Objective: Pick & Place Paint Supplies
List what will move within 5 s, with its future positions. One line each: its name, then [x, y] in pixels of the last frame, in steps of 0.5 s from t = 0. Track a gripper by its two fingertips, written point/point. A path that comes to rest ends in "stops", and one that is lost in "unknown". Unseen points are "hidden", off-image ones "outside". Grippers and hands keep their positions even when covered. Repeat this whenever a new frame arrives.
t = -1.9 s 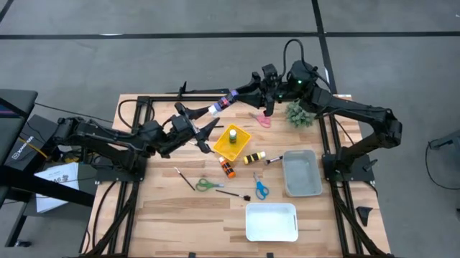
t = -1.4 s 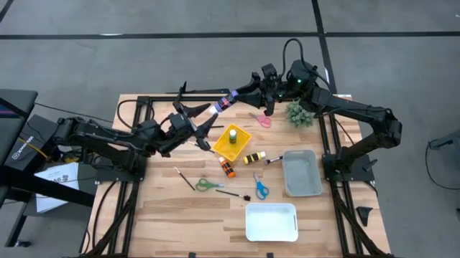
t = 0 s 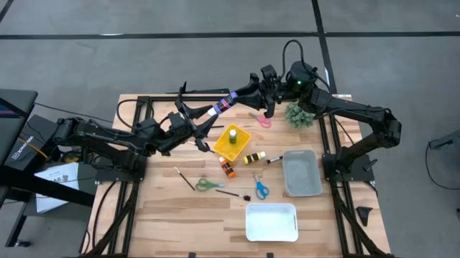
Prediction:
purple paint bottle: [223, 103] [223, 103] [229, 118] [217, 138] [219, 150] [227, 148] [236, 147] [239, 147] hidden hidden hidden
robot's left gripper: [213, 105]/[218, 113] [214, 106]/[217, 111] [220, 121]/[222, 127] [207, 137]/[208, 143] [213, 145]/[214, 150] [222, 145]/[222, 150] [231, 141]/[231, 147] [238, 141]/[239, 146] [237, 136]/[239, 140] [232, 140]/[235, 144] [230, 142]/[233, 146]
robot's right gripper: [234, 99]/[232, 95] [234, 99]/[232, 95] [238, 90]/[235, 85] [247, 99]/[244, 95] [251, 119]/[249, 115] [268, 130]/[266, 126] [282, 127]/[281, 122] [286, 123]/[284, 118] [284, 121]/[283, 116] [284, 120]/[283, 114] [283, 118]/[282, 112]

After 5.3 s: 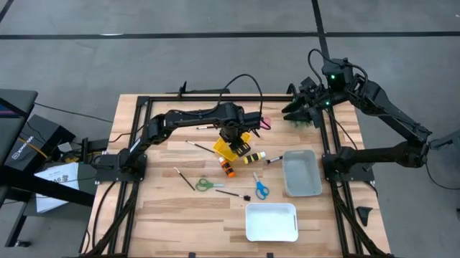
robot's left gripper: [230, 143]/[233, 146] [231, 139]/[234, 143] [225, 138]/[228, 142] [224, 136]/[227, 140] [223, 139]/[226, 143] [223, 137]/[226, 142] [225, 129]/[230, 135] [220, 115]/[222, 124] [210, 126]/[211, 135] [207, 134]/[208, 146] [203, 135]/[203, 148]
robot's right gripper: [283, 118]/[282, 112] [283, 117]/[281, 111] [282, 116]/[280, 110] [282, 115]/[280, 109] [282, 115]/[280, 109] [282, 114]/[280, 109] [282, 114]/[280, 109] [288, 131]/[284, 123] [274, 141]/[271, 133] [260, 161]/[257, 153] [258, 163]/[257, 154]

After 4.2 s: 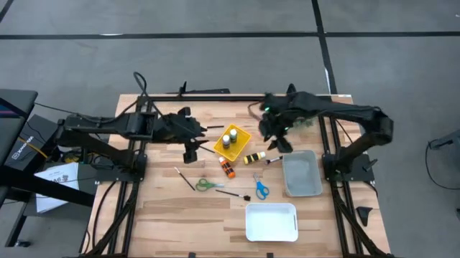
yellow paint bottle: [254, 158] [254, 158] [254, 158] [254, 158] [254, 158] [254, 162] [246, 165] [243, 164] [245, 165] stops
robot's left gripper: [207, 131]/[209, 140] [205, 135]/[206, 148] [202, 135]/[203, 147] [202, 136]/[203, 147] [203, 136]/[203, 147] [203, 136]/[203, 147] [215, 135]/[214, 147] [215, 135]/[215, 147] [214, 141]/[214, 154] stops
robot's right gripper: [267, 151]/[263, 144] [258, 163]/[255, 154] [256, 160]/[255, 150] [257, 163]/[256, 153] [258, 165]/[257, 155] [258, 169]/[257, 163] [252, 152]/[251, 147] [256, 163]/[255, 159] [254, 171]/[251, 161] stops

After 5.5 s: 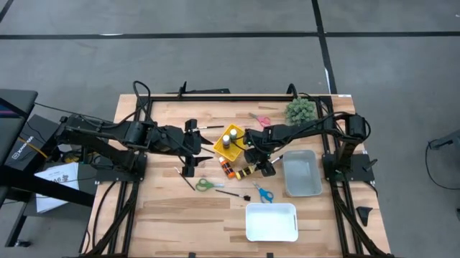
yellow paint bottle: [247, 171] [246, 171] [252, 170] [249, 145] [249, 135] [249, 136] [249, 136] [246, 130] [247, 122] [250, 118] [251, 116]
robot's left gripper: [213, 145]/[213, 157] [213, 145]/[213, 157] [213, 145]/[213, 157] [222, 136]/[222, 150] [240, 128]/[241, 145] [244, 129]/[245, 145] [243, 131]/[244, 141] [239, 128]/[241, 134] [240, 122]/[241, 124] [241, 116]/[243, 116] [242, 113]/[243, 113]
robot's right gripper: [255, 171]/[252, 165] [256, 174]/[254, 170] [261, 170]/[259, 166] [258, 144]/[258, 139] [258, 139]/[258, 134] [258, 141]/[258, 135] [258, 140]/[258, 135] [254, 139]/[253, 126] [258, 127]/[258, 111] [258, 124]/[258, 108] [258, 122]/[258, 112]

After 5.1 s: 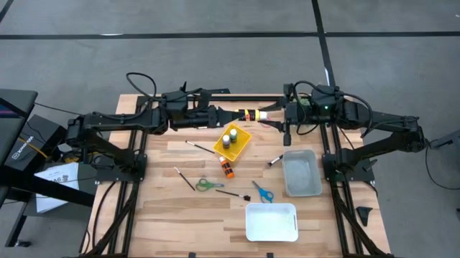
yellow paint bottle: [251, 115] [258, 121] [262, 127] [250, 135] [236, 142] hidden hidden hidden hidden [242, 140] [244, 141]
robot's left gripper: [242, 113]/[243, 113] [239, 115]/[242, 121] [215, 102]/[219, 114] [196, 98]/[201, 109] [188, 94]/[195, 105] [179, 88]/[187, 98] stops
robot's right gripper: [258, 121]/[258, 113] [261, 127]/[261, 120] [275, 128]/[274, 122] [248, 137]/[247, 132] [240, 145]/[242, 141] [241, 135]/[244, 131] [240, 135]/[243, 131] [239, 140]/[242, 136] [239, 140]/[242, 137] [247, 143]/[249, 140] [247, 139]/[250, 135]

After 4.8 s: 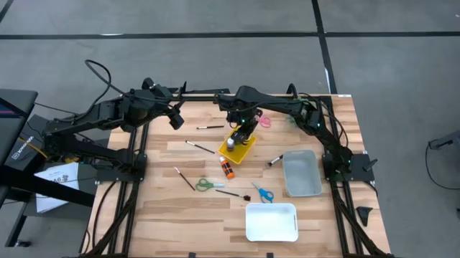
orange paint bottle: [226, 168] [226, 168] [226, 168] [226, 168] [226, 168] [226, 168] [226, 168] [224, 168] [220, 169] [216, 173] [217, 167]
robot's left gripper: [179, 88]/[187, 98] [179, 89]/[187, 98] [179, 89]/[187, 98] [182, 95]/[189, 105] [186, 139]/[193, 144] [210, 171]/[219, 172] [228, 171]/[237, 171] [230, 165]/[238, 165] [226, 171]/[234, 172] [210, 173]/[219, 176] [214, 175]/[223, 176]
robot's right gripper: [247, 139]/[250, 135] [246, 141]/[250, 136] [246, 140]/[250, 134] [252, 125]/[256, 119] [265, 111]/[268, 106] [273, 117]/[276, 109] [279, 117]/[280, 107] stops

